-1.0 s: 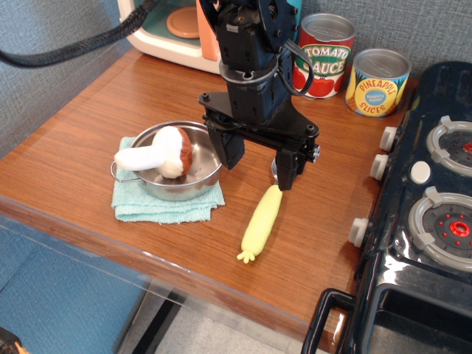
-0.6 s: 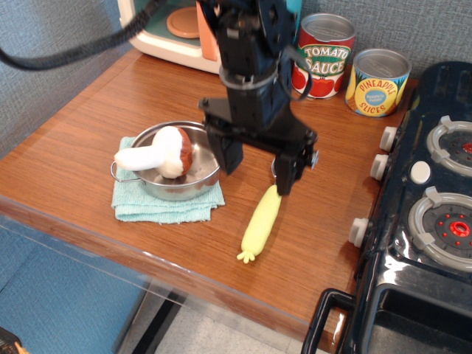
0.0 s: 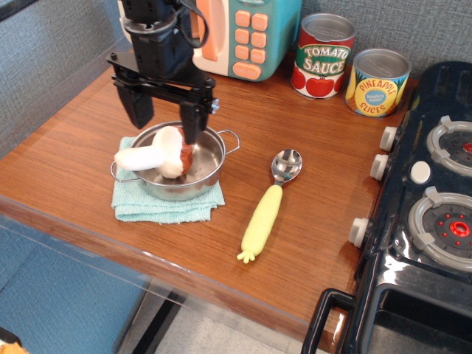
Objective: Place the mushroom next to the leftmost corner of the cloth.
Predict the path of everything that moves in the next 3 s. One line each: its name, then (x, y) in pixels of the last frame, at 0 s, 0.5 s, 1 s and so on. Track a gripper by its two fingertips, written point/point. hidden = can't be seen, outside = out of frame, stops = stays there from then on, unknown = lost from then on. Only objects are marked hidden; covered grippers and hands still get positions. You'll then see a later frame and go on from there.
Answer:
white and brown toy mushroom: (159, 153) (169, 155) (175, 154) (121, 94) (101, 105) (105, 110) (108, 114)
black robot gripper: (141, 126)/(191, 142) (158, 144)/(201, 162) (170, 153)/(204, 170) (119, 92)/(154, 108) (98, 104)/(131, 119) (98, 95)/(139, 110) (105, 79)/(153, 97)

